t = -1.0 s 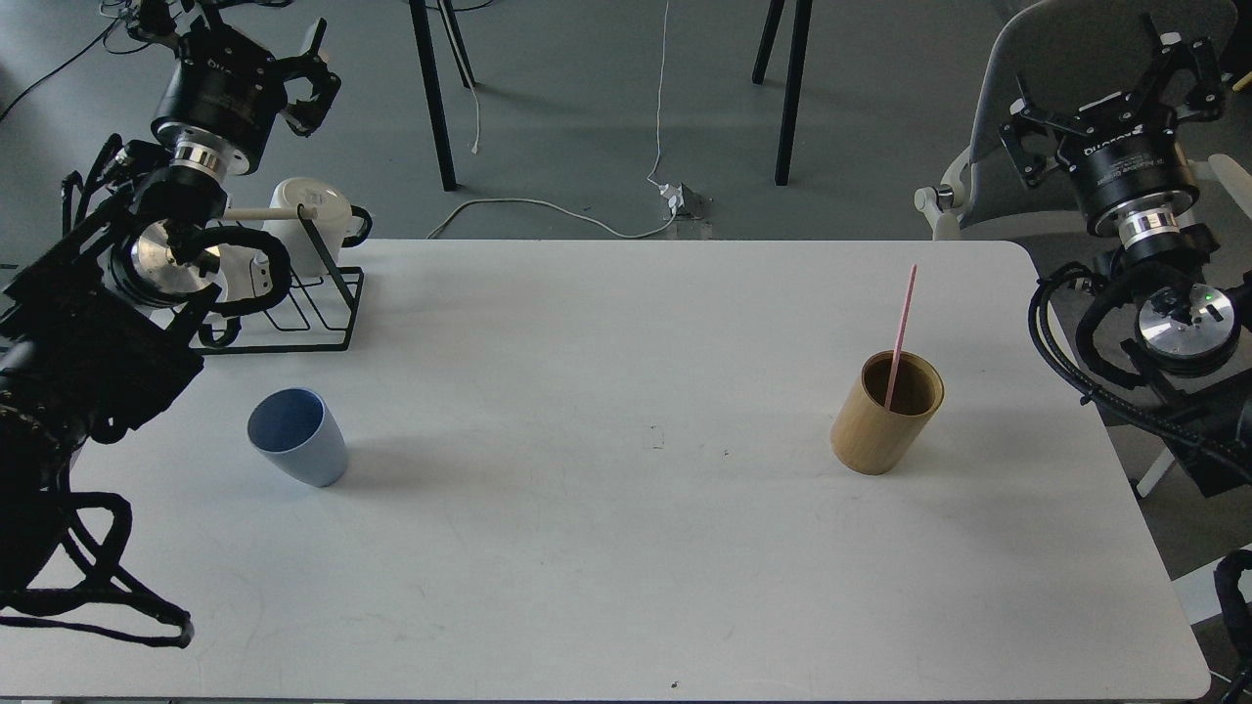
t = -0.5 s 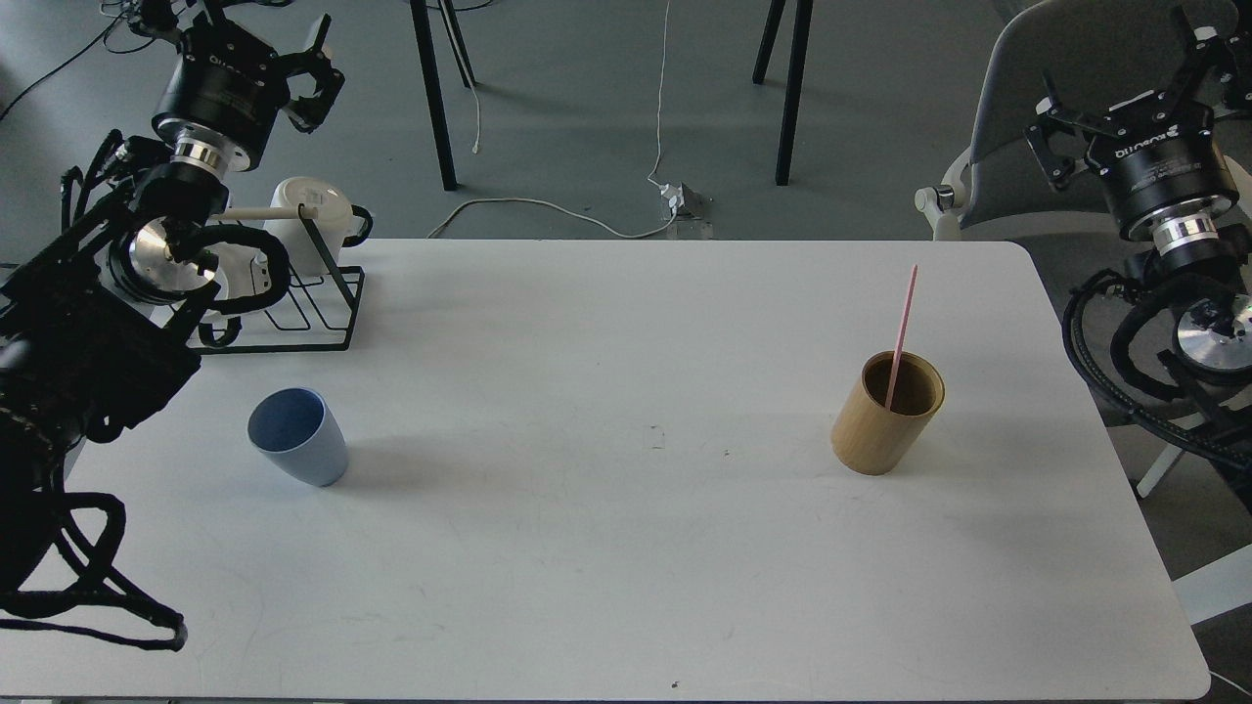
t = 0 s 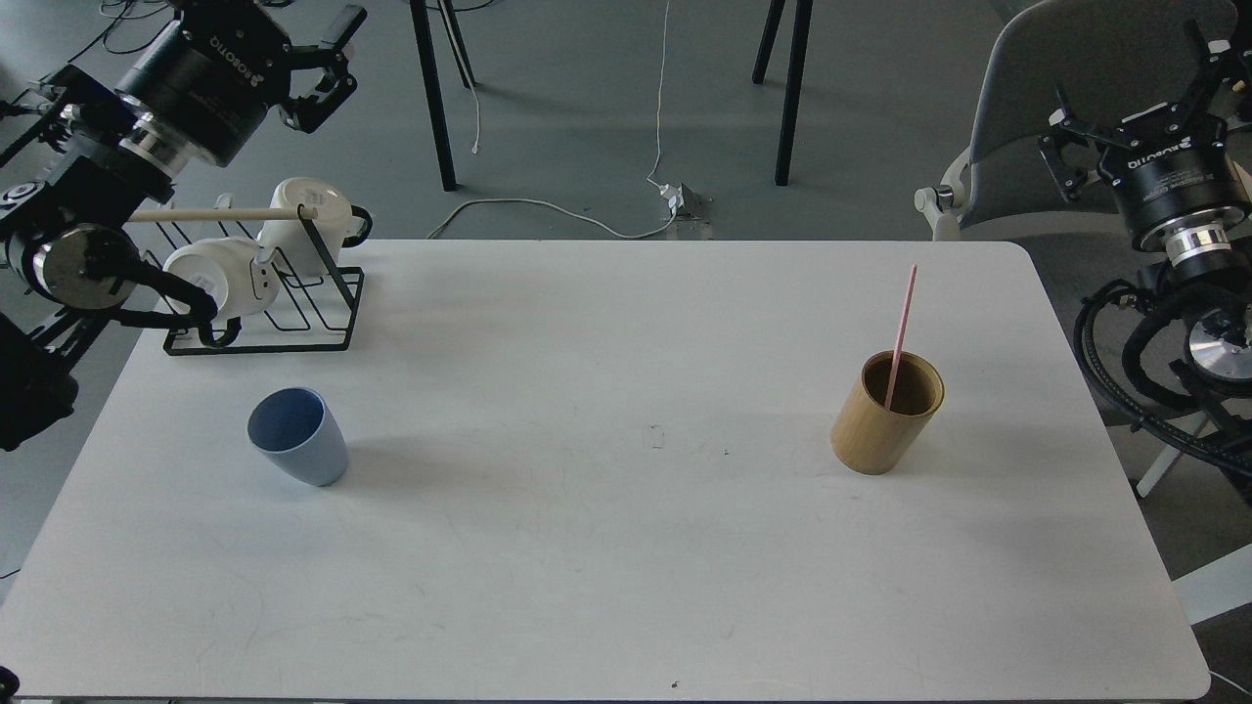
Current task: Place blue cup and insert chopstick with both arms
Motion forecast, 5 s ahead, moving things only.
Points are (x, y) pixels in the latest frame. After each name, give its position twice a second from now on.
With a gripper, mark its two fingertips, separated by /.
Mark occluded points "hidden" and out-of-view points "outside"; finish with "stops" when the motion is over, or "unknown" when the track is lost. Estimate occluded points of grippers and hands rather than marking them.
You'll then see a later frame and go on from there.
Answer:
blue cup: (299, 436) (299, 436) (299, 436) (299, 436) (302, 435) (345, 420) (536, 381) (655, 441) (658, 459) stops
robot's left gripper: outside/(358, 19) (293, 130)/(251, 148) (267, 334)/(218, 310) (257, 403)/(224, 385) (277, 402)/(274, 400) (304, 361)/(303, 360) (548, 339)/(547, 338) (658, 406)/(657, 404) (651, 424)/(643, 410) (692, 320)/(648, 287) outside
robot's right gripper: (1183, 24)/(1064, 79) (1196, 45)/(1077, 96) (1220, 74)/(1102, 122) (1219, 75)/(1101, 123) (1218, 80)/(1101, 128) (1218, 82)/(1101, 130) outside/(1164, 103) outside/(1184, 118) outside/(1185, 121) outside/(1178, 124) outside/(1148, 56)

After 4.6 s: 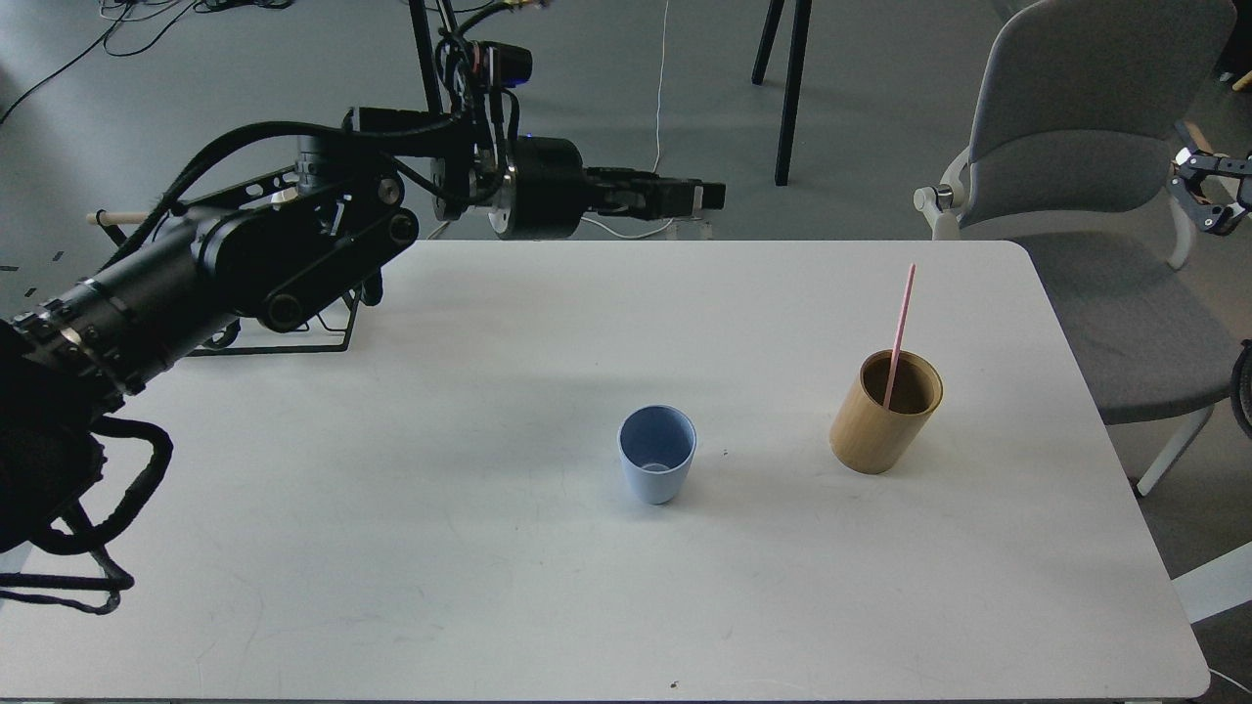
pink chopstick: (898, 354) (898, 354) (898, 354) (898, 351) (899, 344) (869, 325) (755, 318) (667, 324) (662, 360) (664, 376) (667, 391)
robot's left gripper: (716, 160)/(660, 163) outside outside/(288, 21) outside/(277, 25) outside/(279, 19) outside/(251, 12) outside/(247, 11) outside/(237, 9) outside/(248, 5) stops
robot's right gripper: outside/(1186, 109) outside/(1108, 64) (924, 193)/(983, 199) (864, 317)/(899, 312) (872, 328)/(873, 328) (876, 247)/(877, 247) (724, 167)/(725, 167) (654, 293)/(655, 293) (645, 324)/(650, 323) (641, 341)/(659, 338) (699, 108)/(746, 148)

